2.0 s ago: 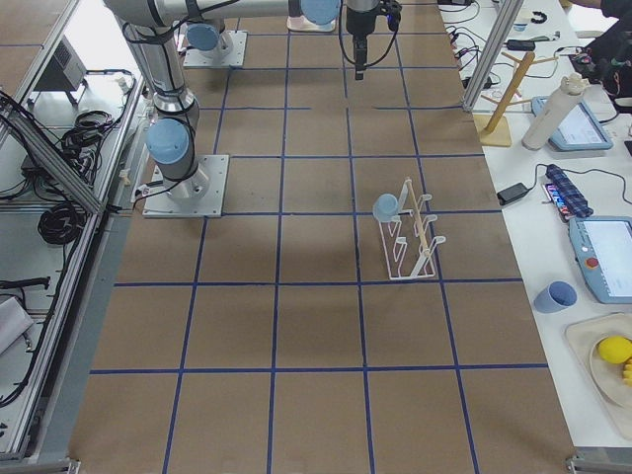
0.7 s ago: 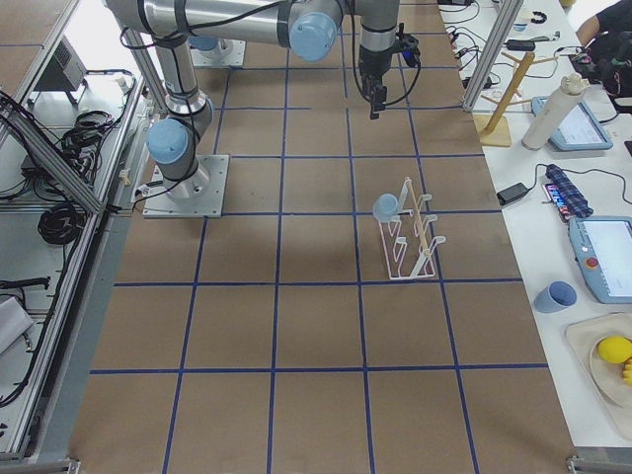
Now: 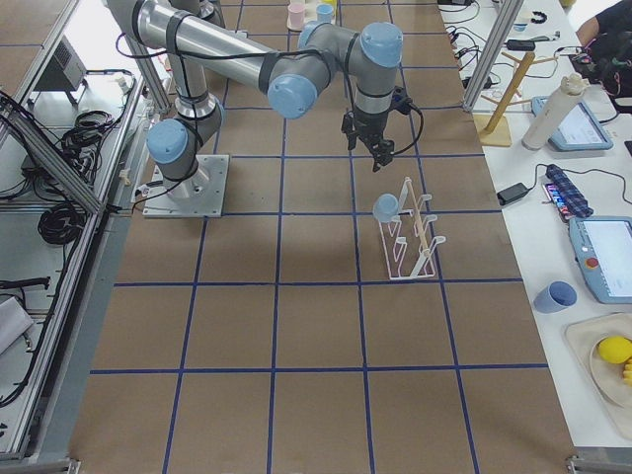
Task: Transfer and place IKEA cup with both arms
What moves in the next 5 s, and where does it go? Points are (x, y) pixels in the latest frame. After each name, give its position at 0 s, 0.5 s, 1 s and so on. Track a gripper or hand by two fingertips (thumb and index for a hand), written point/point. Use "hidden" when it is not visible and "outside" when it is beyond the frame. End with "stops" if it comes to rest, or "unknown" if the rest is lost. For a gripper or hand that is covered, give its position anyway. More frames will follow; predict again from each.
light blue cup: (385, 207) (385, 207) (385, 207) (385, 207) (385, 207) (386, 207) (389, 207) (378, 186) (365, 161) (353, 137) (352, 86)
robot's right gripper: (353, 150)/(376, 170) (362, 175)/(392, 186) (370, 189)/(399, 200) (374, 193)/(403, 204) (376, 197)/(404, 208) (376, 199)/(402, 209) (381, 199)/(401, 207) (374, 182)/(394, 189) (357, 158)/(377, 166) (345, 124)/(363, 137) (342, 74)/(354, 92)

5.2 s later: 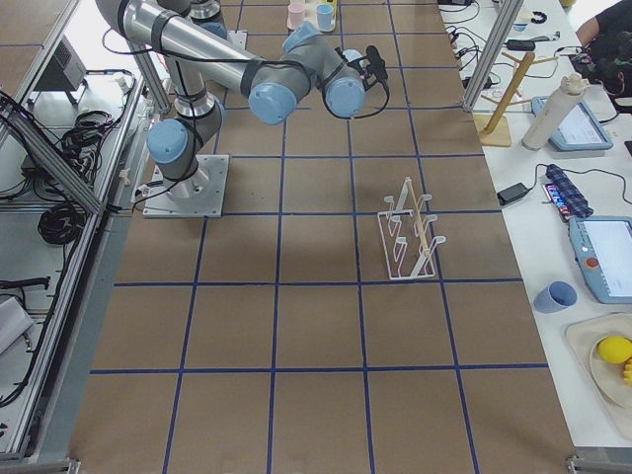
light blue cup: (352, 61) (348, 52) (345, 44) (342, 36) hidden hidden hidden hidden hidden hidden hidden
robot's left gripper: (331, 3)/outside (331, 12)/outside (330, 13)/outside (334, 14)/outside (335, 16)/outside (330, 19)/outside (330, 19)/outside (332, 19)/outside (335, 14)/(337, 2) (338, 6)/(338, 5) (338, 5)/(338, 4)
robot's right gripper: (343, 57)/(352, 77) (342, 27)/(349, 47) (341, 9)/(347, 29) (339, 1)/(345, 21) outside/(342, 16) outside/(340, 12) outside/(340, 12) outside/(340, 12) outside/(340, 12) outside/(340, 13) outside/(340, 19)

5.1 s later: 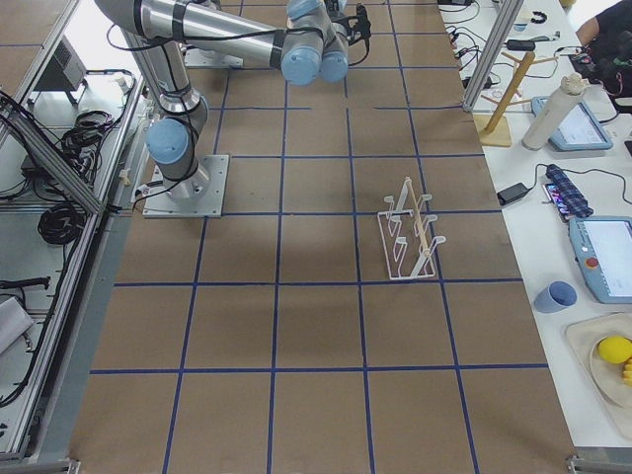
folded navy plaid umbrella: (569, 191) (569, 191) (569, 191) (569, 191) (569, 191) (569, 191) (568, 191) (567, 191) (564, 191) (559, 191) (555, 191)
human hand: outside outside outside outside outside (588, 205)/(575, 198) (586, 204)/(576, 197) (585, 203)/(576, 195) (582, 205)/(572, 198) (579, 209)/(566, 202) (575, 209)/(562, 202)
robot's left gripper: (338, 6)/(338, 5) (336, 22)/(336, 21) (337, 16)/(337, 16) outside outside outside outside outside outside outside outside
robot's right gripper: outside/(340, 18) outside/(333, 20) (318, 4)/(325, 34) (326, 33)/(329, 64) (337, 64)/(338, 91) (348, 71)/(347, 97) (353, 72)/(352, 97) stops

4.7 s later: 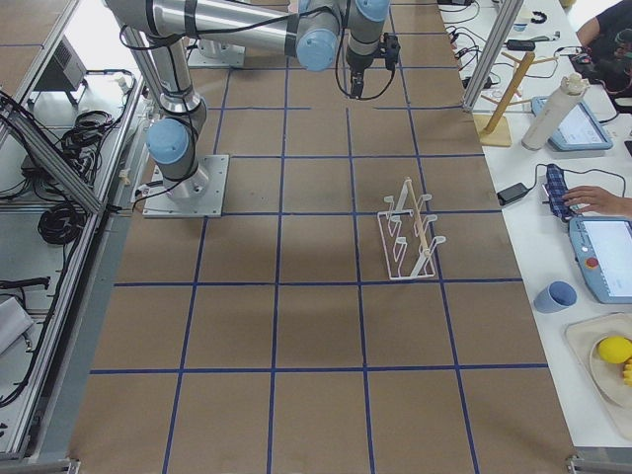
human hand: (578, 210)/(564, 203) (573, 209)/(560, 201) (569, 207)/(557, 200) (573, 197)/(565, 191) (574, 195)/(568, 189) (574, 200)/(567, 193) outside outside outside outside outside
robot's right gripper: (354, 71)/(353, 97) (353, 70)/(353, 96) (353, 68)/(353, 94) (352, 67)/(352, 93) (351, 66)/(351, 92) (351, 66)/(351, 92) (352, 67)/(351, 93) (353, 70)/(353, 95) (357, 84)/(358, 107) (353, 78)/(353, 98) (352, 75)/(352, 95)

